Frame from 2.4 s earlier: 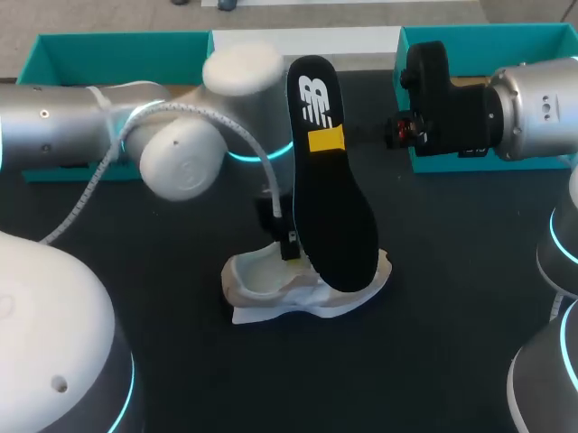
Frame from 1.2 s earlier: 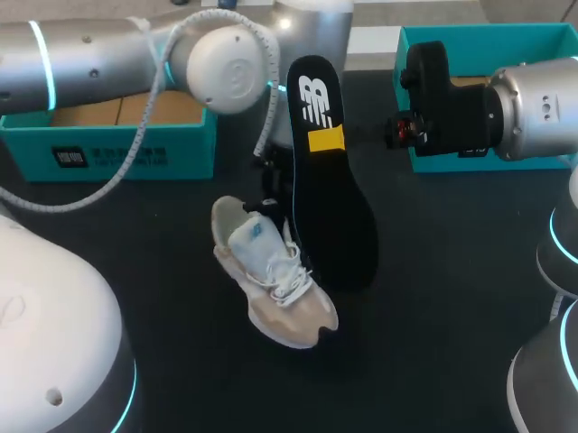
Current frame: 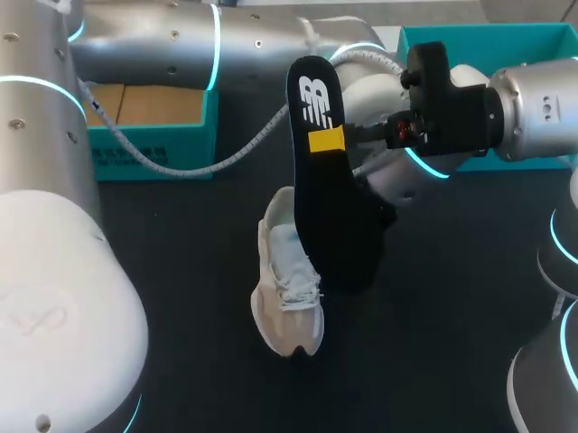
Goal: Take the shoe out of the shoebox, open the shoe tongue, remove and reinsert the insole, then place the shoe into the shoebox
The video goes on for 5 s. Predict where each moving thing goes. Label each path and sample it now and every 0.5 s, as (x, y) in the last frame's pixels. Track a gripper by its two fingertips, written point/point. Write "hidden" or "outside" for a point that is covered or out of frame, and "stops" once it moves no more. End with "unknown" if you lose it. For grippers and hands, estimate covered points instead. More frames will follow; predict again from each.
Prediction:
black and blue insole: (330, 178) (330, 178) (330, 178) (330, 178) (330, 178) (330, 178) (330, 175) (332, 170) (343, 145) (354, 121) (368, 123)
robot's left gripper: (304, 266)/(302, 265) (296, 260)/(295, 259) (300, 268)/(298, 268) (319, 265)/(299, 262) (341, 215)/(294, 216) (343, 151)/(290, 159) (333, 138)/(281, 154) (330, 137)/(281, 157) (330, 137)/(280, 157) (328, 127)/(282, 151) (307, 111)/(272, 146)
robot's right gripper: (309, 148)/(309, 148) (309, 148)/(309, 148) (309, 148)/(309, 148) (309, 148)/(309, 148) (309, 148)/(309, 148) (309, 148)/(309, 148) (309, 148)/(309, 148) (314, 135)/(314, 135) (328, 103)/(328, 103) (332, 75)/(332, 76) (355, 85)/(356, 86)

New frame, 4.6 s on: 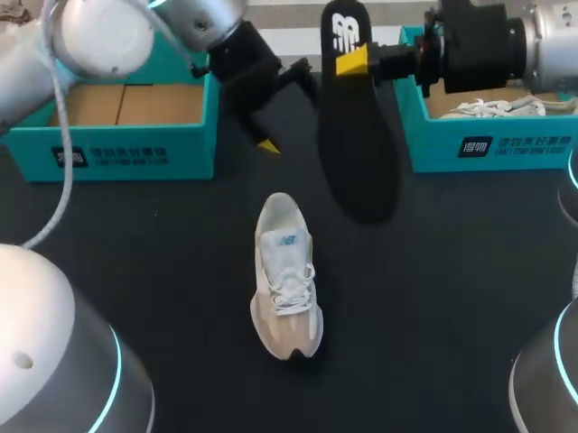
black and blue insole: (356, 117) (368, 123) (369, 123) (369, 123) (357, 118) (332, 123) (314, 126) (297, 123) (280, 118) (268, 116) (261, 116)
robot's left gripper: (325, 126)/(281, 152) (305, 110)/(271, 145) (302, 112)/(271, 149) (302, 111)/(271, 148) (292, 99)/(275, 138) (286, 100)/(283, 140) (307, 112)/(307, 133) (307, 124)/(307, 126) (274, 117)/(274, 120) (265, 117)/(265, 120) (258, 117)/(258, 120)
robot's right gripper: (337, 74)/(337, 75) (354, 83)/(355, 85) (349, 79)/(349, 81) (349, 80)/(350, 81) (347, 77)/(347, 79) (327, 89)/(328, 91) (309, 89)/(310, 91) (313, 81)/(314, 94) (342, 89)/(344, 133) (363, 90)/(363, 133) (436, 101)/(431, 144)

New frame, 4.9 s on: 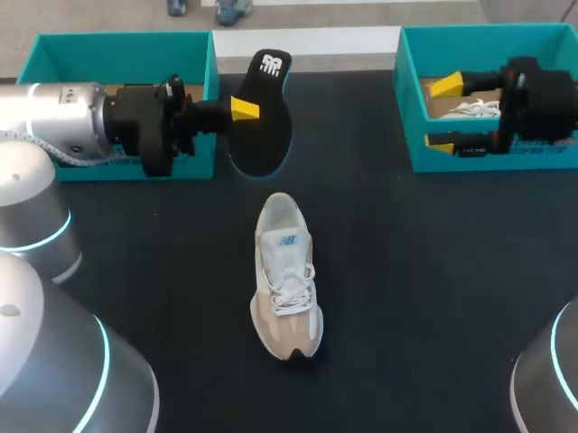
black and blue insole: (261, 116) (261, 115) (267, 124) (268, 104) (272, 99) (279, 100) (290, 106) (288, 122) (284, 140) stops
robot's left gripper: (258, 117)/(259, 120) (258, 117)/(258, 119) (267, 122)/(268, 126) (263, 104)/(264, 108) (262, 100)/(263, 103) (276, 100)/(277, 102) (285, 99)/(284, 99) (286, 105)/(284, 104) (281, 120)/(280, 118) stops
robot's right gripper: (430, 100)/(426, 143) (440, 101)/(435, 144) (440, 102)/(436, 145) (440, 102)/(436, 145) (440, 102)/(436, 145) (440, 102)/(436, 145) (440, 102)/(436, 145) (435, 106)/(434, 147) (402, 111)/(426, 143) (386, 122)/(430, 140) (333, 108)/(390, 114)

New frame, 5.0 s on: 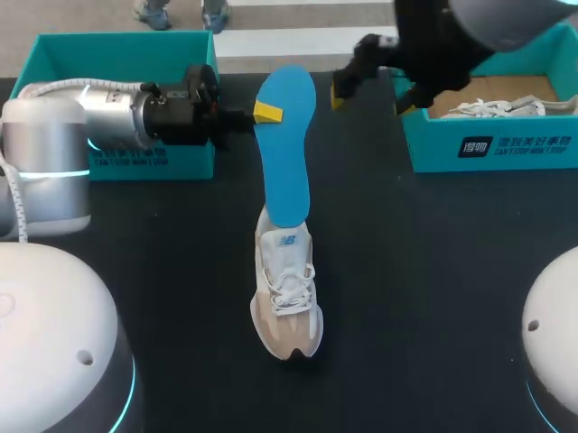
robot's right gripper: (333, 108)/(390, 114) (286, 118)/(349, 116) (253, 119)/(316, 111) (250, 119)/(313, 110) (250, 119)/(313, 110) (255, 103)/(320, 104) (296, 81)/(357, 102) (330, 89)/(382, 119) (332, 85)/(367, 116) (348, 106)/(362, 137) (362, 115)/(356, 149)

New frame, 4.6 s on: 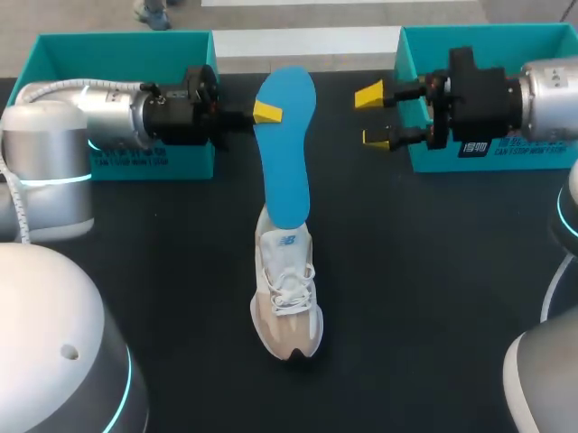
black and blue insole: (285, 144) (285, 144) (285, 144) (282, 136) (282, 114) (285, 87) (288, 82) (290, 84) (288, 88) (287, 92) (285, 101)
robot's left gripper: (281, 122)/(281, 119) (281, 122)/(281, 119) (281, 122)/(281, 119) (283, 126)/(282, 123) (277, 99)/(276, 98) (283, 85)/(283, 85) (286, 90)/(285, 93) (285, 91)/(284, 95) (285, 92)/(284, 96) (284, 95)/(284, 98) (282, 109)/(282, 112)
robot's right gripper: (355, 107)/(363, 139) (361, 116)/(355, 149) (363, 110)/(364, 143) stops

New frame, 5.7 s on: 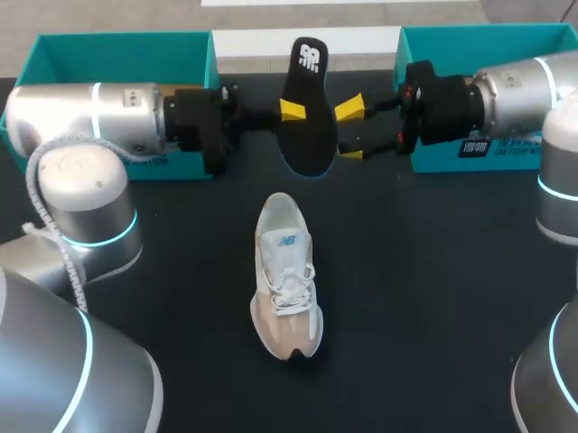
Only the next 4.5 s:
black and blue insole: (307, 110) (326, 109) (332, 110) (336, 110) (342, 95) (333, 81) (331, 83) (319, 107) (315, 113) (294, 131)
robot's left gripper: (304, 118)/(304, 120) (322, 117)/(322, 119) (330, 117)/(329, 120) (332, 116)/(332, 123) (286, 111)/(284, 154) (259, 125)/(253, 176) (256, 141)/(250, 193) (234, 175)/(228, 225) (238, 203)/(234, 250) (240, 218)/(238, 264)
robot's right gripper: (336, 121)/(337, 152) (333, 131)/(334, 142) (326, 132)/(326, 137) (328, 135)/(328, 137) (333, 124)/(333, 125) (322, 117)/(322, 118) (320, 121)/(321, 121) (311, 151)/(311, 151) (310, 150)/(310, 150) (286, 173)/(286, 173)

